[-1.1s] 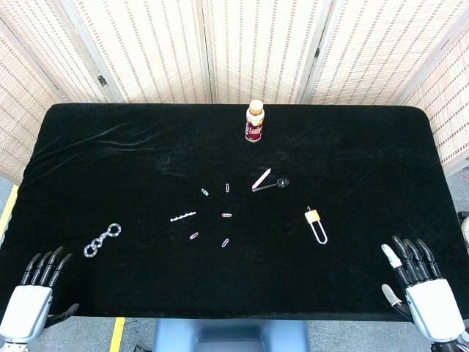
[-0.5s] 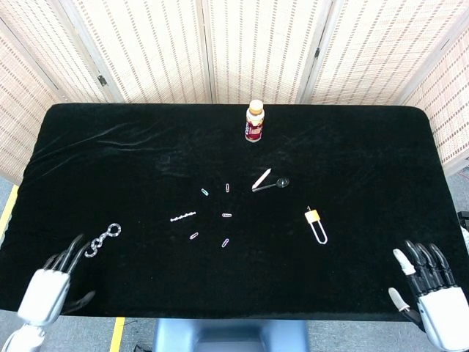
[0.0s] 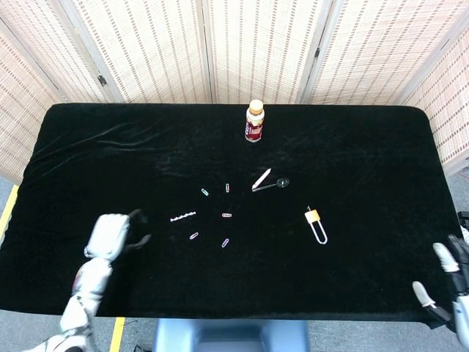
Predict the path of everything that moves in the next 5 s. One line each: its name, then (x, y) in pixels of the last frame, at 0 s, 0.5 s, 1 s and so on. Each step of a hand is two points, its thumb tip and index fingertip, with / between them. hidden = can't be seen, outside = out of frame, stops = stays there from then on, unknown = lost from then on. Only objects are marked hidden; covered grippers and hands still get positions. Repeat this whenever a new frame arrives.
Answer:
silver beaded magnetic rod: (183, 216) (183, 216) (183, 216) (183, 216) (181, 216) (183, 216) (197, 222) (206, 229) (206, 231) (194, 226) (177, 217)
left robot hand: (149, 236)/(145, 220) (182, 226)/(181, 213) (192, 220)/(191, 209) (191, 217)/(191, 209) (187, 217)/(187, 210) (189, 217)/(188, 210) (202, 223)/(202, 215) (212, 230)/(212, 222) (212, 232)/(212, 224) (201, 227)/(200, 219) (183, 218)/(182, 211)
right robot hand: (415, 283)/(435, 244) (438, 280)/(466, 243) (447, 280)/(468, 243) (449, 279)/(468, 243) (449, 282)/(468, 246) (447, 283)/(468, 246) (446, 289)/(468, 252) (445, 297)/(468, 259) (441, 299)/(468, 261) (438, 297)/(468, 258) (434, 292)/(465, 254)

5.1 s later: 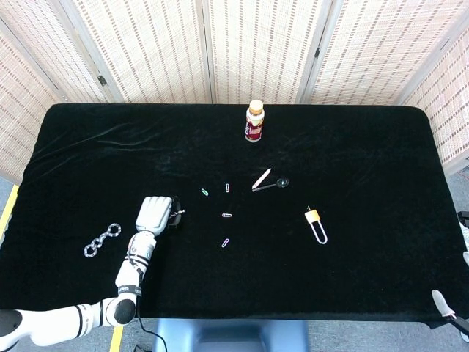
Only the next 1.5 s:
silver beaded magnetic rod: (173, 215) (177, 224) stops
left robot hand: (180, 216)/(179, 209) (178, 230)/(176, 184) (149, 245)/(146, 197) (78, 292)/(64, 245)
right robot hand: (434, 291)/(465, 253) (430, 288)/(457, 249) (424, 285)/(448, 245) (413, 279)/(429, 238)

